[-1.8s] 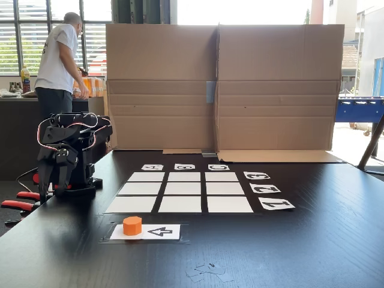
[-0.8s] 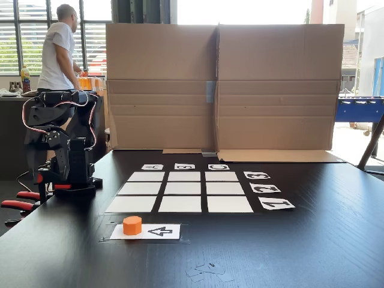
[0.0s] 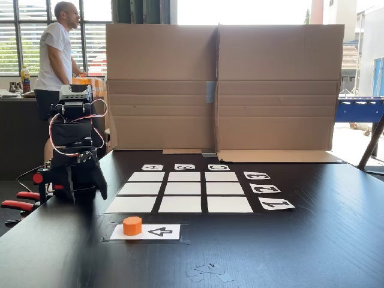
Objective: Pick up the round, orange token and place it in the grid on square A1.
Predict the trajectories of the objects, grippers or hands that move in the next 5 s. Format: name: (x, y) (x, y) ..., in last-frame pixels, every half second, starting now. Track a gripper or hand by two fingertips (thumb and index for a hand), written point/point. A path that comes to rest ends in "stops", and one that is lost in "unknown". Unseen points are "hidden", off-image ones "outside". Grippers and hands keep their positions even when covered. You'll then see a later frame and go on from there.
orange token: (132, 226) (132, 226) (132, 226) (132, 226) (132, 225) (131, 225) (130, 226) (130, 226) (129, 225) (126, 225) (124, 225)
black robot gripper: (73, 203)/(105, 199) (99, 205)/(132, 198) (120, 208)/(154, 200) (123, 217)/(157, 207) (122, 220)/(156, 212) (121, 221)/(154, 213) (120, 219)/(153, 212) (119, 218)/(151, 211) (118, 222)/(148, 215) (116, 225)/(142, 220) (114, 228)/(136, 225)
human hand on the left: (74, 93)/(72, 99) (74, 95)/(72, 101) (74, 97)/(71, 103) (76, 97)/(73, 103) (76, 97)/(73, 103) (75, 97)/(72, 103) (75, 97)/(72, 103) (74, 97)/(71, 103) (75, 95)/(72, 101) (78, 91)/(75, 97) (80, 88)/(78, 93)

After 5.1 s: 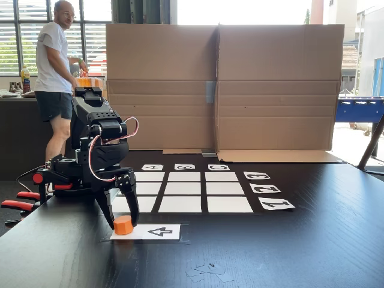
orange token: (123, 225) (120, 198) (117, 172) (119, 169) (121, 184) (124, 195) (129, 198) (132, 199) stops
black robot gripper: (113, 229)/(134, 226) (111, 203)/(131, 199) (108, 176)/(128, 172) (109, 173)/(128, 168) (112, 188)/(130, 183) (115, 199)/(133, 194) (121, 202)/(138, 198) (124, 203)/(141, 198) (124, 204)/(146, 197) (122, 203)/(151, 193) (114, 195)/(145, 184)
human hand on the left: (80, 87)/(79, 92) (81, 78)/(80, 83) (81, 69)/(82, 73) (74, 66)/(77, 70) (66, 68)/(70, 71) (67, 68)/(70, 71) (64, 65)/(68, 69) (56, 65)/(58, 70) (36, 66)/(38, 72) (15, 67)/(17, 73) (7, 68)/(10, 74)
human hand on the right: (83, 70)/(86, 72) (81, 67)/(85, 69) (79, 64)/(83, 67) (73, 63)/(76, 67) (66, 63)/(66, 67) (70, 62)/(66, 64) (69, 62)/(65, 64) (60, 62)/(57, 64) (40, 62)/(37, 64) (20, 63)/(18, 65) (12, 66)/(10, 70)

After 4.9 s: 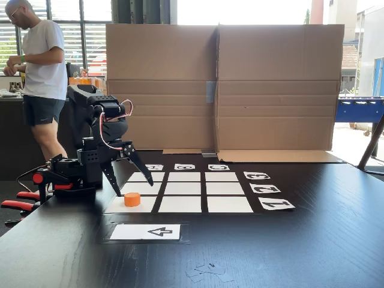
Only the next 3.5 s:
black robot gripper: (119, 197)/(152, 185) (91, 187)/(116, 181) (63, 176)/(80, 176) (44, 168)/(55, 170) (43, 170)/(53, 171) (44, 178)/(54, 179) (45, 183)/(53, 183) (45, 184)/(52, 184)
human hand on the right: (11, 63)/(8, 67) (16, 78)/(14, 82) (22, 92)/(19, 98) (16, 103)/(14, 108) outside outside outside outside

